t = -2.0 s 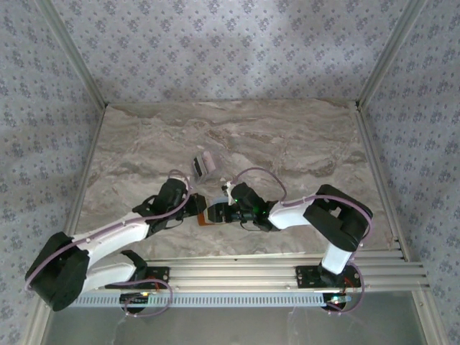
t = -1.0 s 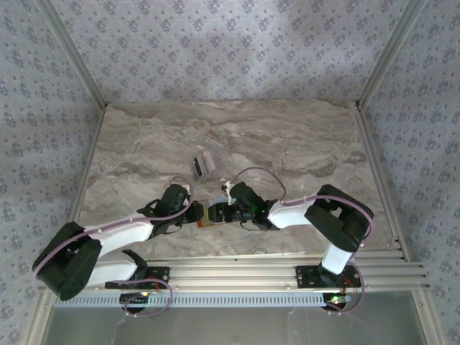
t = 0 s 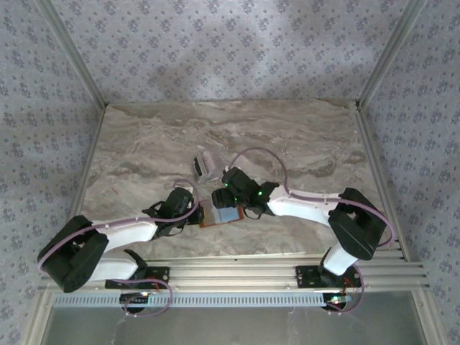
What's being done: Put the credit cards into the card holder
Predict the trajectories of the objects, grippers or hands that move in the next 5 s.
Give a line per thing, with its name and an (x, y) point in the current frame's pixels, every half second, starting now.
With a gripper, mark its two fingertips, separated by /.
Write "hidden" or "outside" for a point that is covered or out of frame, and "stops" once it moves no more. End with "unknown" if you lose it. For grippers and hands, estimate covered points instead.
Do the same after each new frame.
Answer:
robot's right gripper: (217, 197)/(235, 193) (208, 157)/(221, 154) (202, 159)/(214, 156) (202, 160)/(212, 157) (201, 163)/(212, 159) (199, 166)/(208, 162) (198, 166)/(208, 163) (199, 166)/(207, 164) (200, 166)/(207, 164) (201, 164)/(208, 162) (202, 162)/(207, 161)

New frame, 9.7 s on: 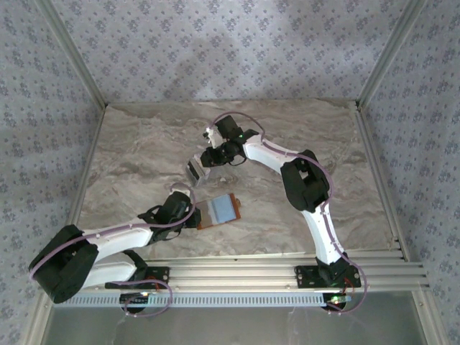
clear plastic card stand: (201, 167) (202, 167) (207, 166) (223, 167) (228, 168) (227, 168) (228, 168) (227, 168) (225, 168) (223, 169) (220, 169)
pale pink credit card: (202, 165) (204, 164) (208, 163) (223, 164) (228, 165) (226, 166) (226, 166) (225, 167) (223, 167) stops
robot's right gripper: (202, 164)/(205, 164) (203, 163)/(205, 162) (212, 161)/(213, 161) (230, 163)/(230, 163) (227, 163)/(230, 163) (224, 163)/(228, 164) (225, 163)/(226, 163) (226, 163)/(226, 163) (224, 164)/(227, 164) (221, 164)/(224, 164) (219, 163)/(222, 163)

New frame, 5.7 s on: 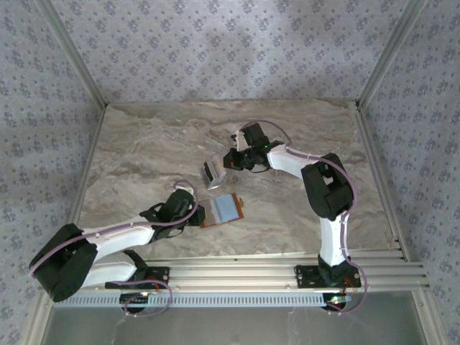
pale pink credit card: (218, 165) (224, 162) (232, 158) (234, 180) (229, 203) (222, 212) (217, 214) stops
robot's right gripper: (223, 165)/(224, 165) (227, 160)/(227, 160) (235, 157)/(236, 157) (239, 175)/(239, 174) (234, 201)/(234, 201) (226, 210)/(227, 210) stops

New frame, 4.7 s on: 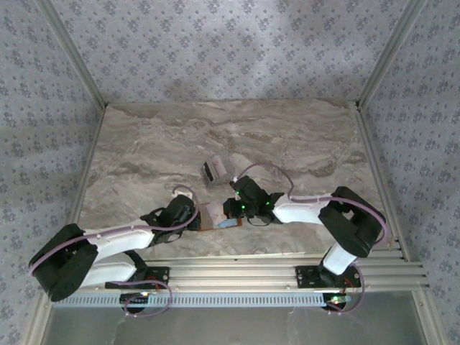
robot's right gripper: (224, 209)/(225, 209) (223, 210)/(224, 210) (218, 213)/(219, 213) (219, 216)/(219, 216) (215, 217)/(216, 217) (221, 214)/(232, 213) (227, 204)/(234, 203) (228, 208)/(236, 205) (228, 207)/(233, 206) (228, 207)/(229, 207) (216, 207)/(218, 207)

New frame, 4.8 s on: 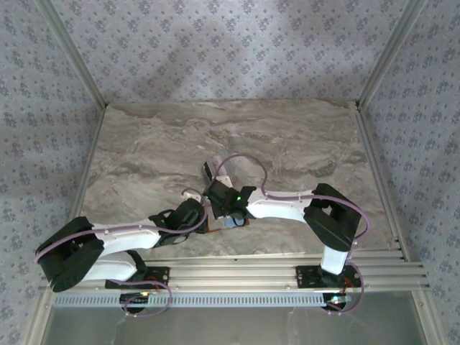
robot's left gripper: (204, 218)/(205, 218) (204, 218)/(206, 218) (203, 218)/(206, 218) (202, 217)/(205, 217) (194, 214)/(200, 214) stops
robot's right gripper: (222, 204)/(222, 204) (210, 211)/(217, 210) (209, 213)/(221, 213) (208, 219)/(218, 218) (208, 219)/(217, 218) (211, 213)/(222, 213) (218, 186)/(229, 185) (214, 172)/(225, 170) (216, 172)/(227, 169) (214, 171)/(224, 169) (209, 171)/(218, 169)

